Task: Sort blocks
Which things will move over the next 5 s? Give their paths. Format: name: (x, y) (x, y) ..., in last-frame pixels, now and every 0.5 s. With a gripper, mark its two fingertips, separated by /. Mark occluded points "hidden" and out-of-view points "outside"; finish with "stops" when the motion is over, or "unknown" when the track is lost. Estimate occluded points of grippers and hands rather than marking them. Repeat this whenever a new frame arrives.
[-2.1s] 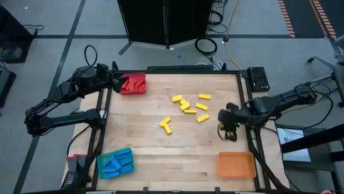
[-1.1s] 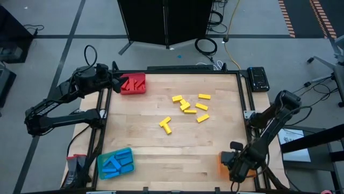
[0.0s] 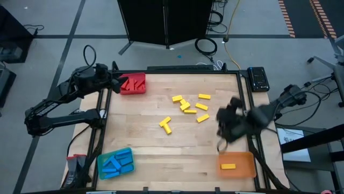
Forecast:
yellow rectangular block: (204, 96) (204, 96) (204, 96) (204, 96) (204, 96) (207, 97) (213, 101) hidden hidden hidden hidden
robot's right gripper: (216, 118)/(219, 111) (208, 95)/(210, 87) (207, 100)/(207, 93) (204, 101)/(205, 95) (205, 98)/(205, 96) (202, 93)/(202, 91) (217, 119)/(218, 116) (224, 147)/(225, 144) (230, 159)/(231, 156) (230, 159)/(231, 155) (224, 164)/(226, 158)

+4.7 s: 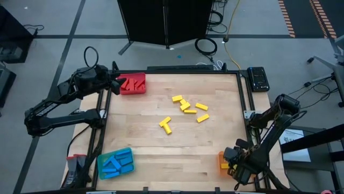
yellow rectangular block: (203, 118) (203, 118) (203, 118) hidden hidden hidden hidden (233, 154) (239, 166) (244, 170) (241, 170)
robot's right gripper: (229, 161)/(231, 154) (216, 149)/(219, 142) (206, 120)/(206, 113) (202, 122)/(199, 116) (203, 123)/(200, 117) (201, 119)/(201, 117) (210, 123)/(211, 119) (229, 149)/(229, 146) (237, 168)/(238, 165) (243, 172)/(245, 168) (232, 165)/(236, 157)

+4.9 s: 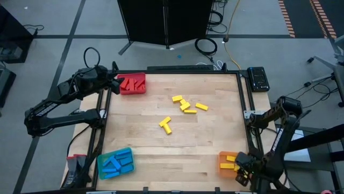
yellow rectangular block: (190, 112) (190, 112) (190, 112) hidden hidden (197, 114) (224, 139) (240, 157) (247, 162) stops
robot's right gripper: (238, 170)/(242, 162) (207, 128)/(213, 120) (189, 113)/(191, 105) (189, 117)/(190, 109) (191, 114)/(191, 113) (197, 117)/(197, 116) (224, 142)/(225, 141) (242, 161)/(242, 160) (251, 166)/(251, 165) (250, 165)/(252, 162) (219, 141)/(220, 139)

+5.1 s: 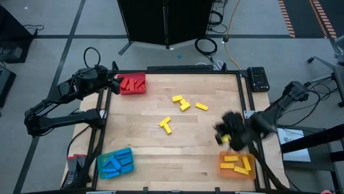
robot's right gripper: (214, 128)/(216, 126) (203, 104)/(206, 100) (202, 108)/(204, 101) (200, 109)/(203, 101) (201, 108)/(202, 106) (200, 110)/(200, 108) (223, 142)/(224, 139) (229, 167)/(231, 163) (233, 171)/(234, 168) (231, 173)/(232, 170) (229, 173)/(233, 162)

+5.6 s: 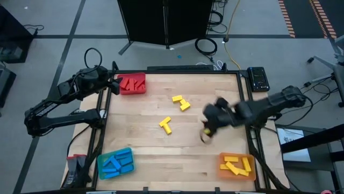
thick yellow block: (185, 106) hidden hidden hidden hidden hidden hidden hidden hidden hidden (241, 160)
robot's right gripper: (202, 121)/(207, 112) (184, 107)/(185, 98) (185, 114)/(183, 105) (184, 111)/(182, 103) (183, 110)/(181, 102) (183, 111)/(181, 104) (185, 111)/(184, 107) (183, 110)/(182, 106) (215, 127)/(216, 122) (231, 155)/(233, 152) (239, 162)/(241, 159)

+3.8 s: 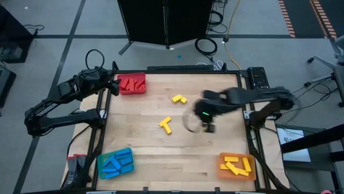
robot's right gripper: (198, 117)/(199, 112) (225, 148)/(227, 144) (239, 163)/(241, 159) (238, 161)/(240, 158) (232, 168)/(238, 159) (205, 126)/(211, 120) (181, 99)/(187, 91) (183, 105)/(187, 96) (182, 104)/(186, 97) (185, 103)/(187, 100) (189, 105)/(190, 101)

